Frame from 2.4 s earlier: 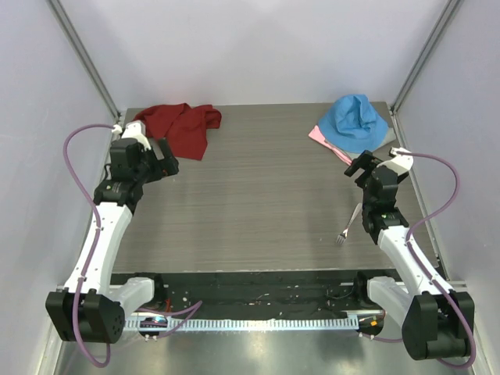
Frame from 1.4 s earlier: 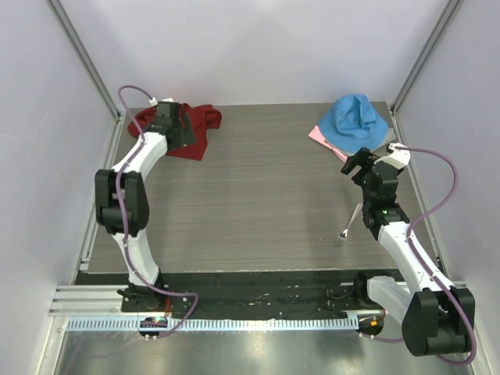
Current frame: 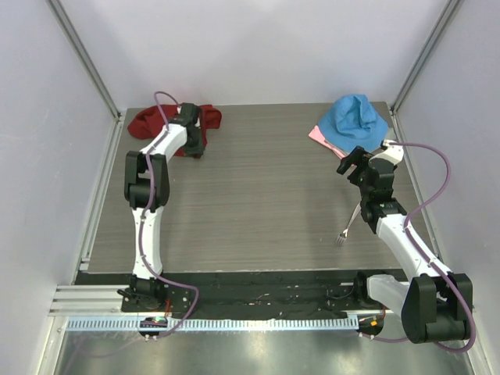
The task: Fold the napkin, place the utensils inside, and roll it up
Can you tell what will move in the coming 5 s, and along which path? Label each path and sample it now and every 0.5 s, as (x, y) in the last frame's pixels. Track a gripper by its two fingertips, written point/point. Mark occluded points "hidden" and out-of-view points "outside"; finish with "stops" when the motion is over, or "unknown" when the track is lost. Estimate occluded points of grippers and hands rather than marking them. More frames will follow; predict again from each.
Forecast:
dark red cloth napkin: (178, 127) (182, 131) (236, 170) (245, 177) (245, 177) (245, 177) (245, 177) (245, 177) (244, 178) (243, 177) (230, 164)
robot's left gripper: (197, 157)/(201, 156) (208, 166)/(208, 166) (288, 214)/(302, 214) (240, 165)/(261, 164) (190, 162)/(209, 157) (187, 158)/(202, 153) (189, 156)/(202, 152) (192, 156)/(201, 154) (198, 156)/(198, 156) (191, 146)/(191, 146) (154, 112)/(154, 112)
robot's right gripper: (344, 159)/(365, 170) (335, 161)/(356, 170) (311, 167)/(332, 173) (313, 181)/(332, 187) (302, 207)/(320, 212) (297, 213)/(314, 218) (296, 214)/(313, 218) (295, 214)/(312, 219) (295, 215)/(310, 219) (298, 216)/(299, 216) (308, 168)/(308, 168)

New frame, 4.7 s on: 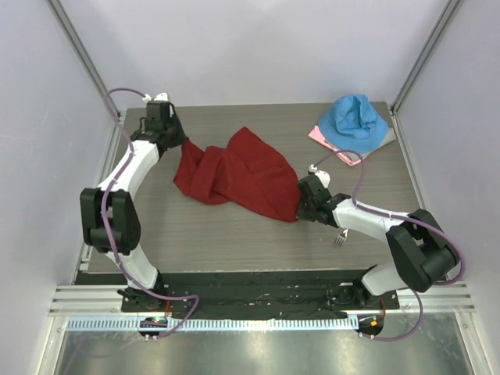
dark red cloth napkin: (241, 176) (224, 157) (234, 167) (252, 192) (252, 192) (252, 192) (252, 192) (252, 192) (249, 187) (246, 174) (247, 147)
robot's left gripper: (184, 137)/(184, 137) (134, 97)/(134, 97) (135, 130)/(135, 130) (166, 197)/(166, 197) (167, 199)/(167, 199) (167, 198)/(167, 198) (166, 198)/(167, 197) (166, 197)/(166, 197) (165, 182)/(165, 182) (149, 148)/(149, 148) (139, 123)/(139, 123)
robot's right gripper: (299, 213)/(299, 213) (322, 143)/(322, 143) (333, 152)/(333, 152) (297, 170)/(314, 171) (245, 162)/(256, 160) (242, 155)/(249, 153) (244, 157)/(251, 155) (247, 155)/(248, 155) (249, 148)/(250, 148) (264, 118)/(264, 118) (301, 96)/(301, 96)

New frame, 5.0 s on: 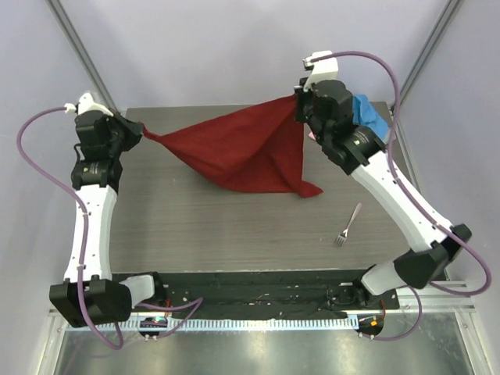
dark red cloth napkin: (247, 148) (244, 129) (239, 152) (241, 104) (245, 124) (237, 169) (230, 197) stops
robot's left gripper: (139, 124)/(139, 124) (127, 74)/(127, 74) (152, 79)/(152, 79) (137, 64)/(137, 64) (110, 74)/(110, 74) (151, 89)/(151, 89) (147, 124)/(166, 111) (161, 138)/(182, 126) (271, 192)/(292, 198) (308, 232)/(318, 238) (306, 239)/(314, 244)
robot's right gripper: (299, 96)/(299, 96) (348, 84)/(348, 84) (325, 80)/(325, 80) (343, 60)/(343, 60) (379, 67)/(379, 67) (317, 83)/(317, 83) (295, 111)/(315, 110) (305, 127)/(327, 130) (346, 128)/(367, 138) (359, 131)/(381, 143) (354, 134)/(375, 145)

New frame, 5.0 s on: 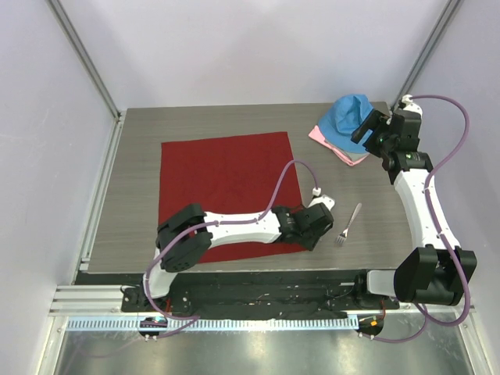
dark red cloth napkin: (230, 198) (230, 198) (230, 198) (230, 198) (230, 198) (226, 196) (219, 192) (212, 188) (207, 184) (204, 180) (202, 178)
robot's left gripper: (306, 239)/(314, 244) (307, 245)/(314, 250) (309, 247)/(315, 251) (309, 247)/(316, 251) (310, 247)/(310, 247) (285, 222)/(285, 222) (251, 190)/(251, 190) (212, 170)/(212, 170) (187, 159)/(187, 159) (178, 150)/(178, 150) (169, 148)/(169, 148)

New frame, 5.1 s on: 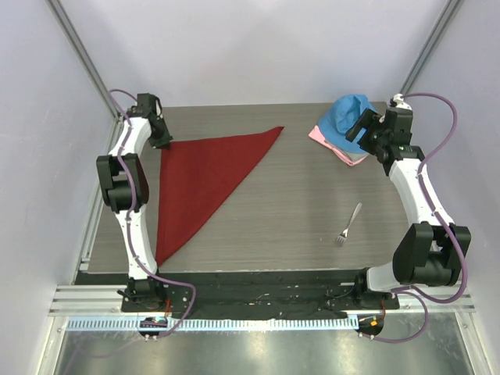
silver fork: (348, 225) (348, 225) (348, 225) (348, 225) (348, 225) (348, 225) (348, 225) (349, 225) (349, 225) (339, 222) (280, 191)
robot's left gripper: (169, 147)/(169, 147) (166, 146)/(166, 146) (166, 147)/(166, 147) (165, 145)/(165, 145) (158, 148)/(172, 142) (140, 121)/(160, 114) (152, 159)/(174, 151) stops
robot's right gripper: (347, 134)/(367, 145) (347, 133)/(367, 144) (347, 133)/(367, 144) (347, 132)/(367, 143) (346, 133)/(366, 144) (343, 158)/(362, 168) (341, 203)/(356, 213) (343, 221)/(355, 229) (348, 227)/(350, 228) (341, 224)/(341, 224) (275, 192)/(275, 192)

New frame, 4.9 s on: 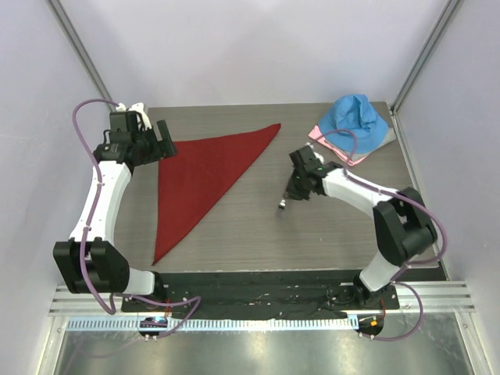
silver fork: (288, 192) (235, 184) (222, 180) stops
robot's right gripper: (286, 197)/(286, 197) (227, 183)/(227, 183) (222, 182)/(222, 182) (218, 179)/(218, 179) (218, 181)/(218, 181) (215, 178)/(220, 182) (213, 164)/(221, 169) (276, 125)/(286, 134) (273, 129)/(282, 138) (272, 124)/(280, 131) (274, 127)/(280, 132)

